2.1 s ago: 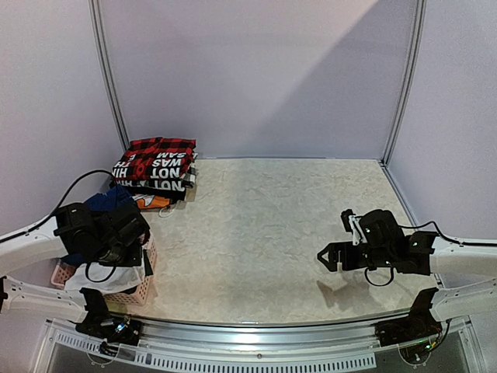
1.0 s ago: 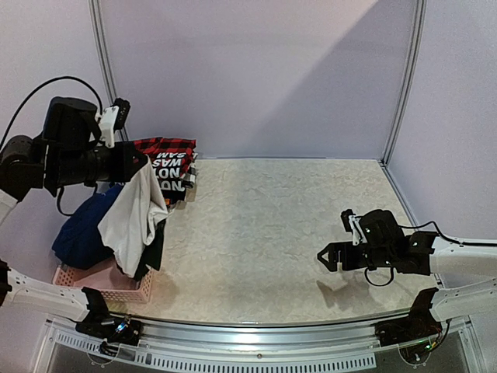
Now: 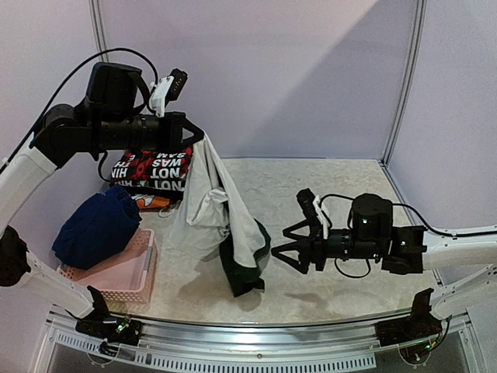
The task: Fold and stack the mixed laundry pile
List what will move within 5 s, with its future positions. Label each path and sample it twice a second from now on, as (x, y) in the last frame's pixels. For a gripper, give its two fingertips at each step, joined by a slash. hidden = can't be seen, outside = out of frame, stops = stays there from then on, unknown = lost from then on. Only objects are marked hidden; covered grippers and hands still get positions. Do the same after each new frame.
white T-shirt with green sleeves: (220, 218) (218, 219) (240, 227) (251, 238) (252, 239) (252, 239) (251, 240) (249, 240) (249, 240) (246, 237) (272, 224)
robot's left gripper: (203, 135)/(203, 135) (215, 132)/(215, 132) (258, 138)/(258, 138) (259, 192)/(267, 193) (213, 168)/(240, 174) (201, 239)/(223, 249) (209, 262)/(214, 264) (211, 263)/(212, 264) (208, 263)/(208, 263) (200, 250)/(200, 250) (158, 192)/(158, 192)
robot's right gripper: (271, 254)/(283, 235) (228, 267)/(245, 241) (246, 247)/(276, 229) (262, 240)/(294, 226) (263, 248)/(294, 235) (265, 257)/(294, 244) (256, 258)/(284, 245) (229, 249)/(252, 239) (248, 243)/(253, 241) (263, 232)/(263, 232) (341, 155)/(341, 155)

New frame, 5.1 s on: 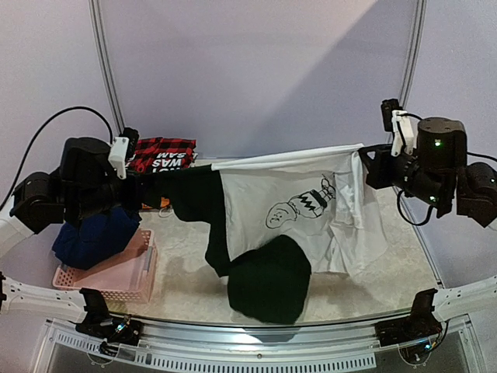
white T-shirt with green sleeves: (276, 221) (267, 245) (275, 259) (275, 260) (275, 260) (275, 260) (275, 260) (268, 259) (264, 270) (264, 274) (265, 274)
robot's left gripper: (152, 181)/(152, 181) (177, 181)/(177, 181) (202, 207)/(202, 207) (197, 214)/(197, 214) (201, 218)/(201, 218) (201, 226)/(201, 226) (201, 224)/(201, 224) (179, 207)/(179, 207) (170, 213)/(170, 213) (184, 231)/(184, 231) (187, 233)/(188, 233)
robot's right gripper: (359, 151)/(359, 151) (349, 189)/(350, 189) (334, 211)/(335, 211) (332, 190)/(343, 193) (308, 215)/(325, 213) (313, 237)/(334, 232) (323, 234)/(325, 233) (319, 214)/(320, 214) (317, 239)/(318, 239) (316, 240)/(323, 243) (330, 215)/(347, 219)

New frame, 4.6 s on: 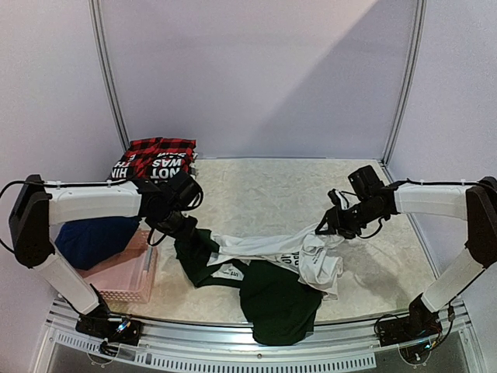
white T-shirt with green sleeves: (265, 274) (265, 274) (265, 274) (265, 274) (265, 274) (265, 274) (265, 274) (262, 267) (254, 239) (253, 206) (259, 188)
robot's left gripper: (185, 233)/(185, 233) (188, 233)/(188, 233) (188, 234)/(188, 234) (189, 235)/(189, 235) (189, 236)/(189, 236) (189, 236)/(189, 236) (188, 235)/(189, 235) (178, 216)/(178, 216) (155, 178)/(156, 178) (120, 124)/(120, 124) (105, 87)/(105, 87)
robot's right gripper: (316, 232)/(327, 236) (333, 211)/(349, 214) (318, 237)/(334, 237) (314, 244)/(328, 244) (319, 241)/(329, 241) (324, 242)/(326, 242) (327, 238)/(328, 238) (335, 218)/(336, 218) (358, 188)/(359, 187) (374, 143)/(375, 142) (387, 118)/(387, 117)

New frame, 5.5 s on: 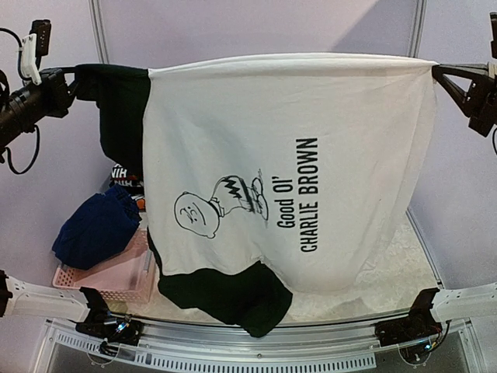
white T-shirt with green sleeves: (268, 174) (263, 176) (262, 190) (281, 248) (282, 245) (282, 242) (280, 246) (280, 248) (280, 248) (280, 246) (280, 235)
robot's left gripper: (88, 70)/(88, 70) (69, 40)/(70, 40) (156, 52)/(156, 52) (217, 179)/(217, 179) (217, 167)/(217, 167) (219, 140)/(235, 159) (203, 142)/(223, 158) (199, 205)/(215, 214) (203, 222)/(217, 227) (201, 222)/(213, 227) (205, 211)/(216, 213)
robot's right gripper: (428, 68)/(429, 67) (440, 68)/(440, 67) (392, 100)/(392, 100) (367, 178)/(367, 178) (367, 178)/(368, 178) (359, 166)/(377, 162) (354, 175)/(376, 173) (337, 205)/(356, 206) (332, 206)/(348, 208) (331, 205)/(345, 207) (329, 193)/(343, 196)

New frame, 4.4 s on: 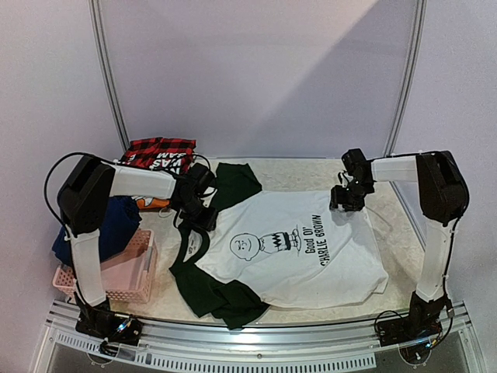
white T-shirt with green sleeves: (280, 248) (280, 237) (280, 226) (279, 223) (279, 223) (279, 223) (279, 223) (279, 223) (279, 223) (279, 225) (277, 230)
robot's left gripper: (201, 223)/(214, 228) (204, 213)/(215, 215) (207, 201)/(217, 202) (209, 191)/(219, 192) (204, 167)/(217, 169) (202, 208)/(216, 214) (215, 269)/(227, 283) (214, 292)/(228, 308) (224, 286)/(228, 290) (236, 284)/(236, 284) (218, 277)/(233, 295)
robot's right gripper: (330, 207)/(346, 209) (330, 195)/(344, 198) (326, 182)/(339, 186) (327, 174)/(341, 180) (332, 151)/(352, 159) (335, 197)/(359, 204) (345, 221)/(369, 228) (353, 231)/(377, 239) (354, 236)/(377, 244) (356, 238)/(380, 245) (362, 236)/(388, 245)

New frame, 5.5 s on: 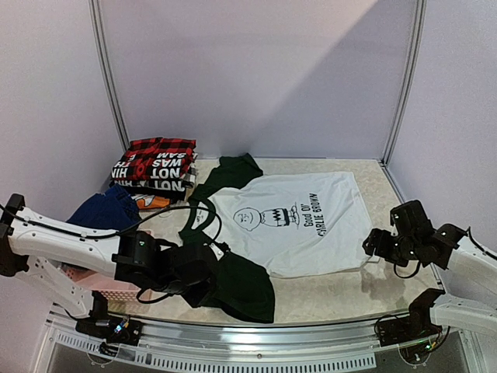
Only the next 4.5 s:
robot's left gripper: (202, 279)/(215, 292) (184, 284)/(199, 294) (182, 269)/(198, 272) (196, 267)/(202, 267) (199, 265)/(203, 266) (202, 266)/(202, 266) (193, 257)/(193, 257) (181, 262)/(198, 265) (189, 282)/(207, 296) (215, 299)/(215, 300)
robot's right gripper: (363, 244)/(386, 253) (370, 252)/(383, 260) (372, 253)/(378, 259) (373, 255)/(374, 256) (369, 254)/(375, 258) (374, 255)/(374, 255) (392, 250)/(393, 250) (388, 239)/(403, 249) (369, 239)/(385, 249) (366, 242)/(382, 252)

